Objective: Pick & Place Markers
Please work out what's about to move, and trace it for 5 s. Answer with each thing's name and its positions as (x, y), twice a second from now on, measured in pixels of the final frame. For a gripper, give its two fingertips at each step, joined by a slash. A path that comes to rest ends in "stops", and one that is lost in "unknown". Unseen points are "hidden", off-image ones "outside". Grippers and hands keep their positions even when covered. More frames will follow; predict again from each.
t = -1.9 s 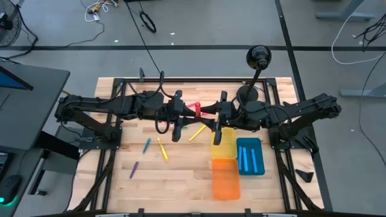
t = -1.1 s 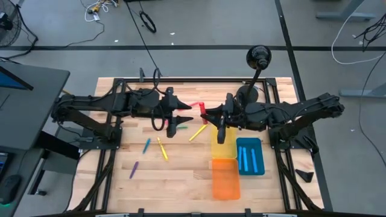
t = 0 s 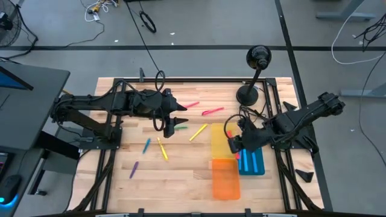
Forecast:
red marker: (233, 145) (252, 151) (254, 153) (253, 154) (251, 156) stops
robot's left gripper: (187, 110)/(188, 120) (187, 110)/(189, 120) (188, 110)/(189, 121) (188, 122)/(187, 132) (188, 122)/(186, 133) (188, 122)/(186, 133) (188, 122)/(186, 133) (188, 122)/(186, 133) (188, 120)/(187, 130) (187, 120)/(188, 128) (165, 132)/(170, 137)
robot's right gripper: (231, 145)/(232, 144) (251, 152)/(253, 152) (254, 152)/(255, 152) (250, 153)/(251, 153) (248, 154)/(249, 154) (245, 156)/(252, 156) (244, 154)/(251, 154) (237, 147)/(243, 145) (212, 138)/(215, 132) (200, 134)/(201, 125) (201, 138)/(200, 129)

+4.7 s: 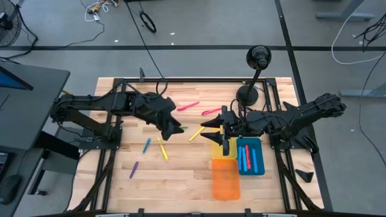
purple marker: (134, 170) (134, 170) (134, 170) (134, 170) (134, 170) hidden hidden hidden hidden (144, 167) (149, 157)
robot's left gripper: (181, 125)/(184, 131) (154, 136)/(161, 141) (141, 143)/(148, 148) (136, 153)/(143, 158) (131, 162)/(139, 165) (129, 165)/(136, 168) (131, 168)/(138, 171) (132, 170)/(139, 173) (135, 172)/(136, 172) (139, 172)/(140, 173) (149, 158)/(150, 159)

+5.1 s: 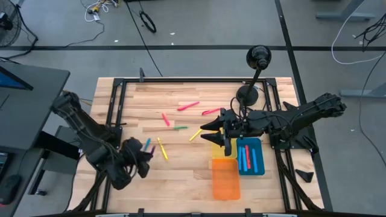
purple marker: (151, 154) (159, 145) (172, 138) (186, 130) (196, 126) (202, 126) (202, 126) (202, 128) (204, 133) (210, 142) (221, 151)
robot's left gripper: (152, 154)/(152, 155) (158, 143)/(159, 144) (174, 139)/(174, 141) (185, 127)/(185, 129) (199, 127)/(199, 128) (203, 127)/(203, 128) (203, 128)/(204, 129) (203, 128)/(203, 131) (201, 136)/(201, 140) (194, 144)/(194, 148) (189, 150)/(189, 154)
robot's right gripper: (200, 135)/(200, 128) (200, 133)/(200, 126) (202, 136)/(200, 128) (202, 132)/(201, 124) (201, 133)/(201, 126) (200, 134)/(200, 127) (198, 135)/(197, 130) (198, 137)/(198, 136) (200, 141)/(200, 141) (207, 152)/(207, 151) (219, 162)/(219, 162)

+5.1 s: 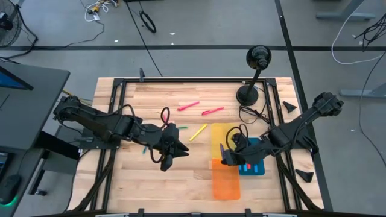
purple marker: (223, 153) (233, 159) (235, 169) (231, 175) hidden (224, 184) stops
robot's left gripper: (189, 150)/(189, 154) (187, 155)/(187, 159) (187, 155)/(186, 159) (186, 155)/(186, 159) (186, 155)/(186, 159) (186, 155)/(185, 159) (185, 155)/(185, 159) (185, 155)/(185, 159) (179, 144)/(182, 148) (161, 143)/(166, 147) (142, 137)/(149, 141)
robot's right gripper: (222, 163)/(222, 163) (232, 168)/(232, 168) (235, 179)/(235, 179) (231, 184)/(232, 184) (230, 187)/(230, 187) (226, 188)/(229, 188) (224, 183)/(228, 183) (213, 160)/(215, 158) (200, 152)/(201, 149) (199, 155)/(199, 152) (197, 153)/(198, 150)

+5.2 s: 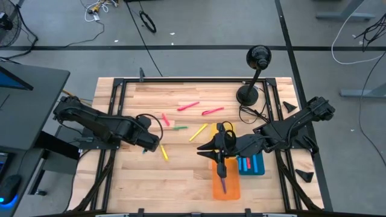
teal marker: (147, 146) hidden hidden hidden hidden (161, 143) (168, 139) (180, 134) (187, 127) (198, 128) (205, 131)
robot's left gripper: (140, 135)/(147, 139) (141, 144)/(147, 148) (142, 147)/(148, 150) (143, 147)/(148, 149) (145, 148)/(146, 149) (153, 147)/(154, 148) (168, 143)/(168, 143) (179, 136)/(179, 137) (187, 132)/(187, 134) (200, 130)/(200, 132) (206, 136)/(206, 137)
robot's right gripper: (197, 153)/(197, 150) (196, 151)/(196, 148) (194, 146)/(195, 143) (194, 145)/(194, 141) (194, 144)/(194, 141) (193, 144)/(194, 141) (193, 141)/(194, 139) (193, 141)/(194, 138) (198, 142)/(199, 132) stops

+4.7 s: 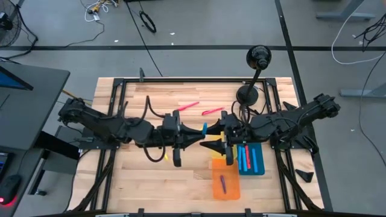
teal marker: (204, 130) (205, 131) (206, 132) (206, 133) (209, 136) (218, 145) (232, 156) (244, 157) (239, 168) hidden hidden
robot's left gripper: (205, 134)/(205, 135) (206, 136)/(206, 138) (206, 138)/(206, 139) (205, 137)/(206, 140) (204, 138)/(205, 143) (201, 139)/(202, 144) (199, 141)/(200, 145) (198, 141)/(199, 145) (198, 143)/(198, 148) stops
robot's right gripper: (199, 143)/(199, 133) (199, 143)/(199, 135) (199, 142)/(200, 137) (200, 140)/(200, 139) (203, 144)/(203, 144) (216, 156)/(216, 156) (231, 170)/(231, 169) (243, 176)/(243, 176) (238, 180)/(238, 180) (231, 184)/(232, 184) (230, 188)/(231, 188)

